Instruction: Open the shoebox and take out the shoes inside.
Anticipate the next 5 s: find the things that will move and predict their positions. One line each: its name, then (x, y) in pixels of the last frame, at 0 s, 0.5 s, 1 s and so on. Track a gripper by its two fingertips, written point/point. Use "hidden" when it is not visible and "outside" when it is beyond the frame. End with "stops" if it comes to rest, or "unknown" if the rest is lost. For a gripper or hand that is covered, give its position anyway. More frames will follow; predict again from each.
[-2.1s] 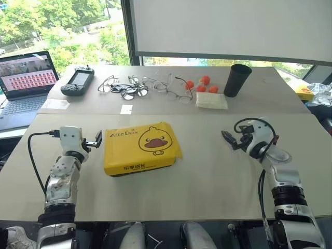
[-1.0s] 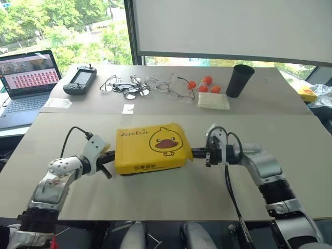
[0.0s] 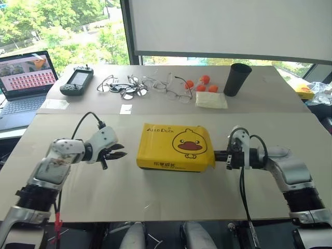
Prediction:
shoebox with yellow duck lid: (175, 148) (169, 145) (169, 145) (169, 139) (167, 132) (164, 136) stops
left gripper: (127, 154)/(124, 147) (123, 167)/(116, 149) (121, 171)/(113, 152) (121, 171)/(113, 153) (122, 173)/(114, 154) (122, 165)/(113, 146) (123, 152)/(113, 131) (124, 141)/(113, 118) stops
right gripper: (207, 157)/(207, 154) (204, 147)/(204, 144) (202, 160)/(202, 157) (209, 151)/(210, 149) (206, 111)/(206, 109) (177, 131)/(181, 121) (168, 142)/(174, 128) (174, 138)/(182, 126) (173, 135)/(181, 122) (166, 142)/(174, 129) (157, 154)/(163, 140)

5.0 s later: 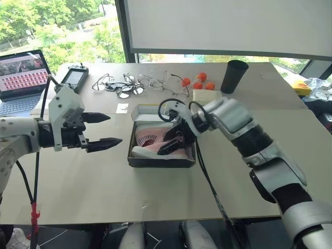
shoebox with yellow duck lid: (162, 136) (161, 137) (157, 139) (157, 141) (157, 142) (158, 142) (160, 141) (163, 142) stops
pink shoe with white sole: (161, 152) (159, 151) (155, 143) (154, 148) (153, 147) (150, 149) (148, 137) (156, 104) (187, 83) (229, 107) (265, 126)
pink shoe with white sole: (160, 136) (160, 135) (159, 133) (159, 136) (160, 137) (161, 137) (160, 137) (159, 140) (159, 142) stops
left gripper: (122, 140)/(111, 118) (122, 140)/(110, 119) (122, 140)/(110, 118) (123, 141)/(111, 119) (125, 141)/(113, 119) (123, 145)/(111, 125) (124, 144)/(112, 126) (127, 141)/(116, 122) (127, 143)/(117, 123) (130, 139)/(121, 118) (132, 134)/(123, 112)
right gripper: (157, 154)/(163, 140) (162, 154)/(167, 142) (158, 140)/(160, 136) (158, 145)/(161, 141) (157, 144)/(159, 141) (153, 147)/(156, 144) (150, 135)/(153, 131) (158, 102)/(161, 99) (184, 83)/(189, 77) (207, 102)/(215, 87) (215, 123)/(226, 102)

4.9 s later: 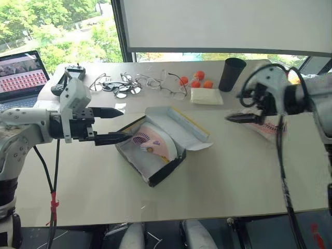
shoebox with yellow duck lid: (163, 144) (164, 143) (164, 142) (165, 139) (166, 136) (167, 135) (171, 133) (174, 133) (173, 133) stops
pink shoe with white sole: (264, 126) (269, 128) (268, 128) (267, 128) (265, 128) (266, 129) (266, 129) (272, 129) (270, 129) stops
pink shoe with white sole: (157, 142) (159, 142) (159, 140) (158, 137) (157, 134) (157, 132) (159, 119) (211, 86) (225, 104) (238, 121) (250, 135)
left gripper: (133, 135)/(125, 114) (130, 128)/(118, 108) (128, 130)/(116, 109) (127, 134)/(116, 113) (127, 138)/(116, 117) (128, 137)/(117, 116) (135, 137)/(126, 115) (143, 138)/(134, 116) (142, 136)/(134, 115) (142, 135)/(134, 114) (137, 124)/(128, 105)
right gripper: (225, 118)/(236, 96) (174, 140)/(184, 128) (164, 149)/(169, 137) (164, 150)/(165, 138) (164, 151)/(160, 139) (164, 149)/(161, 139) (165, 136)/(162, 127) (213, 89)/(212, 81) (236, 98)/(240, 91) (258, 107)/(269, 100) (279, 110)/(296, 102)

